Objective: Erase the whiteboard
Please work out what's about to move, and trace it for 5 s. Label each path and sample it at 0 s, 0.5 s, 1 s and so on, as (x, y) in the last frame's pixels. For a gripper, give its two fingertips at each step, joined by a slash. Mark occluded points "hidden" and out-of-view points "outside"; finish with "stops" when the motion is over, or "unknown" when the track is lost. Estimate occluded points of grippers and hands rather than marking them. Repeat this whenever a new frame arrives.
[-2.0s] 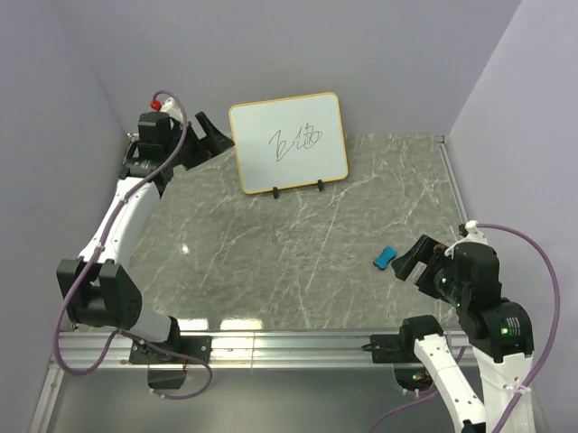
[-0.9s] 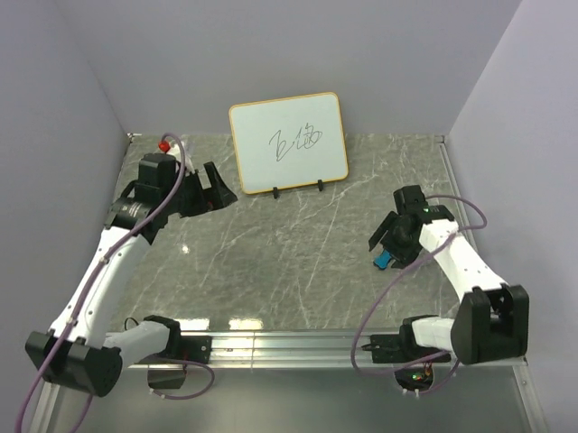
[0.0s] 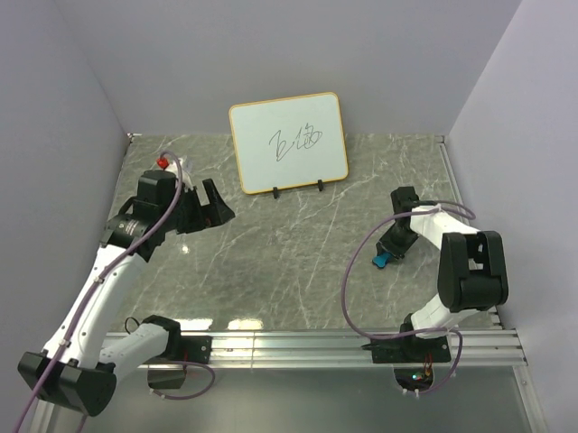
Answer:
yellow-framed whiteboard: (289, 143) (289, 143) (289, 143) (289, 143) (289, 142) (289, 143) (290, 149) (296, 172) (307, 196) (311, 194) (317, 189)
blue bone-shaped eraser: (383, 258) (382, 252) (385, 260) (387, 268) (387, 269) (386, 273) (386, 277) (383, 278) (376, 260) (368, 222) (356, 200)
robot's left gripper: (205, 220)/(233, 213) (205, 172)/(228, 164) (221, 150)/(230, 144) (223, 134)/(232, 129) (241, 146)/(246, 142) (252, 159)/(253, 158) (256, 175)/(257, 175) (259, 203)/(260, 203) (269, 225)/(271, 225) (272, 224)/(273, 224) (277, 214)/(278, 215)
robot's right gripper: (382, 256)/(387, 261) (380, 247)/(386, 253) (384, 256)/(390, 261) (386, 263)/(392, 269) (386, 263)/(391, 269) (385, 267)/(391, 273) (384, 272)/(390, 278) (381, 274)/(387, 280) (373, 256)/(378, 261) (367, 208)/(372, 212) (351, 188)/(356, 193)

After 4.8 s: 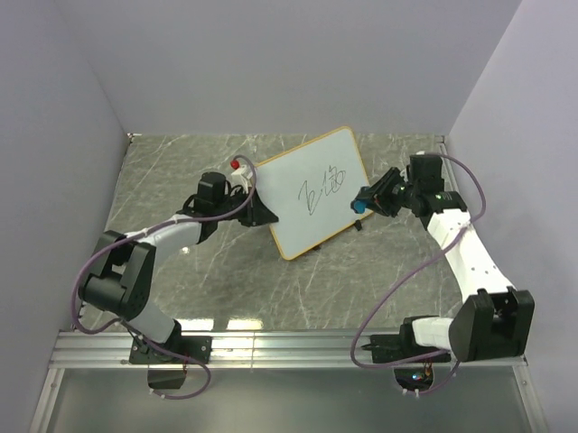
yellow-framed whiteboard: (314, 191) (321, 185) (324, 184) (325, 183) (324, 182) stops
blue bone-shaped eraser: (361, 203) (349, 196) (343, 192) (338, 188) (305, 177) (310, 194) (317, 201) (294, 182) (303, 207) (305, 196) (309, 192)
robot's left gripper: (275, 218)/(276, 218) (279, 207)/(280, 207) (279, 201)/(280, 201) (279, 203)/(281, 203) (278, 206)/(280, 206) (277, 209)/(278, 209) stops
robot's right gripper: (358, 198)/(363, 202) (345, 191)/(350, 195) (344, 193)/(349, 197) (340, 191)/(345, 196) (294, 169)/(299, 173) (308, 188)/(314, 192) (317, 200)/(322, 204) (284, 172)/(289, 175) (305, 212)/(311, 215) (305, 202)/(311, 205) (304, 180)/(309, 184)

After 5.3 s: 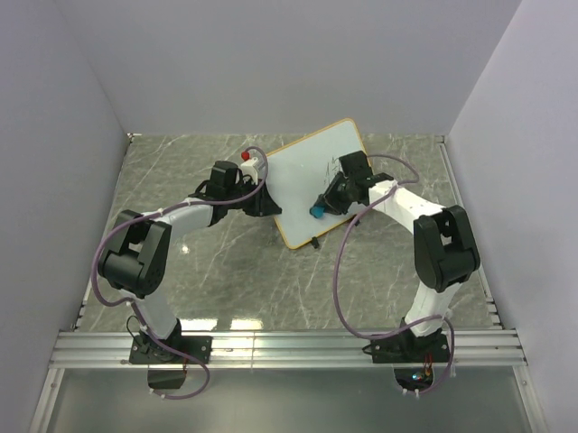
blue bone-shaped eraser: (319, 208) (322, 182) (335, 167) (342, 196) (345, 181) (352, 182) (352, 168) (343, 157) (327, 175) (317, 156) (329, 197)
robot's right gripper: (317, 205)/(322, 209) (321, 180)/(326, 185) (332, 154)/(335, 160) (342, 198)/(345, 203) (333, 140)/(337, 145) (352, 184)/(355, 190) (349, 158)/(353, 164) (347, 154)/(350, 160) (328, 188)/(333, 194) (310, 137)/(314, 143) (328, 191)/(332, 196)

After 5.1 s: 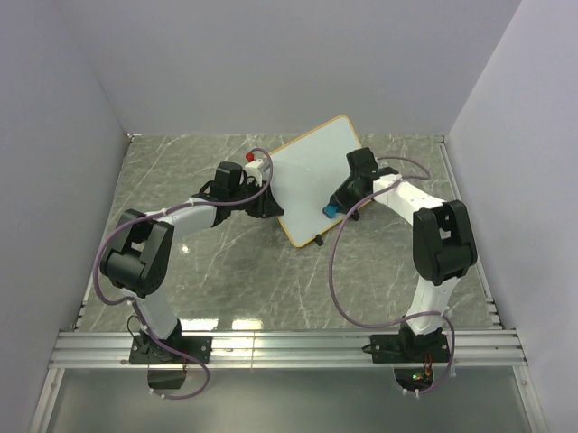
blue bone-shaped eraser: (332, 208) (300, 210) (342, 216) (376, 225) (373, 233) stops
robot's left gripper: (278, 211)/(283, 213) (277, 211)/(282, 212) (279, 210)/(284, 212) (280, 210)/(285, 211) (278, 209)/(286, 212) (265, 216)/(277, 221) (251, 206)/(276, 214) (237, 200)/(265, 205) (211, 193)/(242, 192) (196, 186)/(230, 184) (189, 180)/(224, 177)
robot's right gripper: (330, 205)/(335, 210) (297, 207)/(303, 210) (329, 202)/(334, 206) (375, 221)/(380, 226) (372, 231)/(388, 247) (376, 226)/(393, 242) (372, 221)/(389, 236) (371, 203)/(390, 215) (388, 230)/(409, 238) (386, 221)/(408, 230) (392, 207)/(415, 217)

